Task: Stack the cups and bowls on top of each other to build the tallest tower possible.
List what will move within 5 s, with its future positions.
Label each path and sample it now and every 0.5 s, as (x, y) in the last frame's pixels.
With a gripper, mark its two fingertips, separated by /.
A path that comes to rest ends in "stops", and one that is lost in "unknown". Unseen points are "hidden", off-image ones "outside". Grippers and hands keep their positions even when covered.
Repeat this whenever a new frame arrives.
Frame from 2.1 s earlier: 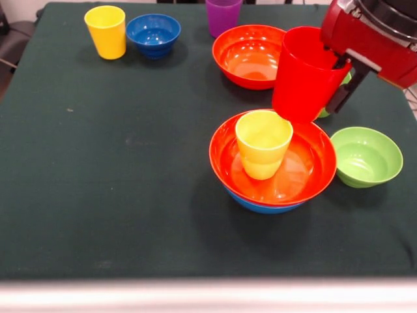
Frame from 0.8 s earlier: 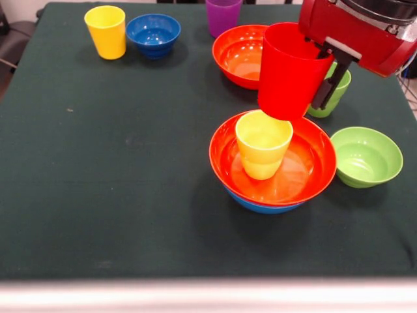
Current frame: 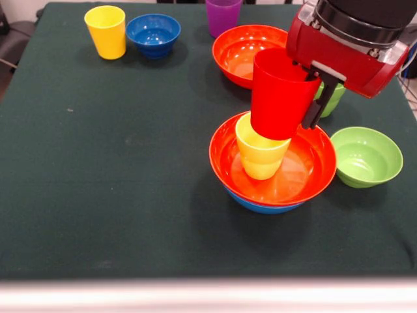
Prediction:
red cup: (283, 93) (281, 97) (277, 102) (269, 108) (262, 110) (260, 100) (263, 91) (270, 103) (266, 109) (262, 114) (259, 113)
gripper: (304, 127)/(304, 127) (301, 128)/(301, 128) (296, 134)/(296, 134) (285, 143)/(285, 143) (282, 144)/(282, 144) (280, 131)/(280, 131) (282, 122)/(282, 122) (291, 134)/(291, 134) (287, 140)/(287, 140) (283, 144)/(283, 144) (279, 141)/(279, 141)

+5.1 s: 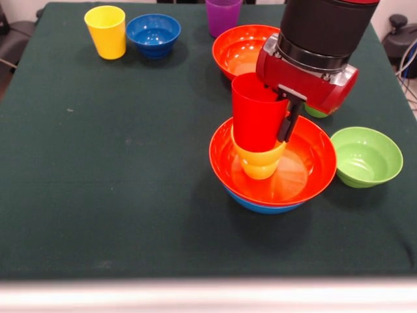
red cup: (259, 113) (256, 110) (258, 111) (267, 118) (273, 127) (274, 135) stops
yellow ribbed cup: (259, 145) (256, 143) (258, 143) (266, 145) (272, 147) (273, 148) stops
gripper: (279, 141)/(279, 141) (274, 136)/(274, 136) (284, 140)/(272, 133) (297, 146)/(269, 132) (297, 145)/(269, 130) (301, 138)/(272, 124) (304, 134)/(275, 119) (315, 132)/(285, 117) (348, 125)/(316, 112) (372, 121)/(340, 109) (371, 126)/(341, 115)

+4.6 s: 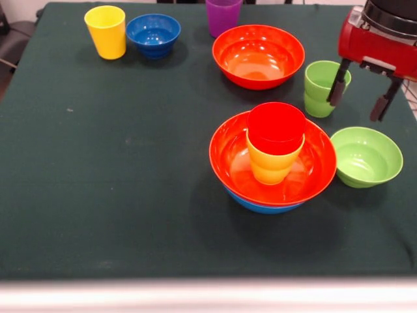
green bowl: (366, 157) (366, 157) (366, 157) (366, 157) (366, 157) (364, 153) (360, 143) (360, 140) stops
gripper: (374, 121)/(342, 109) (370, 130)/(340, 119) (365, 138)/(337, 127) (370, 139)/(343, 127) (361, 144)/(337, 132) (349, 143)/(326, 131) (339, 145)/(318, 133) (327, 147)/(327, 147) (323, 150)/(323, 150) (330, 153)/(314, 145) (330, 150)/(308, 137)

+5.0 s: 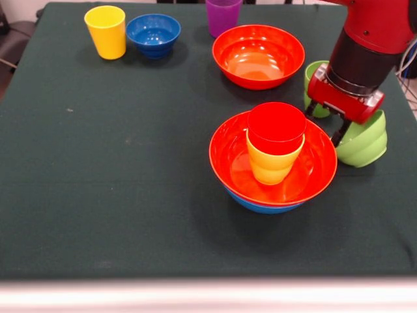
gripper: (330, 150)/(308, 137) (326, 145)/(304, 132) (333, 141)/(310, 127) (340, 134)/(317, 120) (350, 129)/(324, 115) (370, 128)/(343, 115) (403, 125)/(375, 113) outside/(394, 111) (416, 131)/(388, 119) (398, 134)/(373, 122) (392, 134)/(368, 122)

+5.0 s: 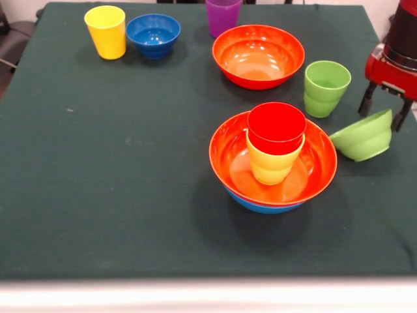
green bowl: (363, 136) (357, 132) (341, 128) (336, 123) (348, 113) (373, 103) (382, 93) (388, 60) (385, 37) (358, 29) (306, 39)
gripper: (392, 134)/(368, 122) (383, 138)/(371, 132) (364, 145)/(364, 145) (361, 139)/(361, 139) (375, 127)/(375, 127) (407, 116)/(407, 116) (416, 107)/(416, 107) outside outside (396, 36)/(396, 36) (337, 53)/(337, 53)

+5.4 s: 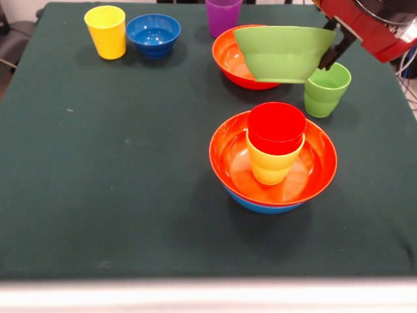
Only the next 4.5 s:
green bowl: (285, 53) (292, 25) (297, 12) (303, 15) (305, 31) (303, 56) (292, 69) (296, 47) (311, 19) (325, 1)
gripper: (320, 65)/(320, 65) (325, 38)/(325, 38) (331, 22)/(331, 22) (337, 27)/(337, 27) (341, 45)/(341, 45) (340, 74)/(340, 74) (328, 92)/(328, 92) (329, 62)/(329, 62) (355, 29)/(355, 29) (369, 9)/(369, 9)

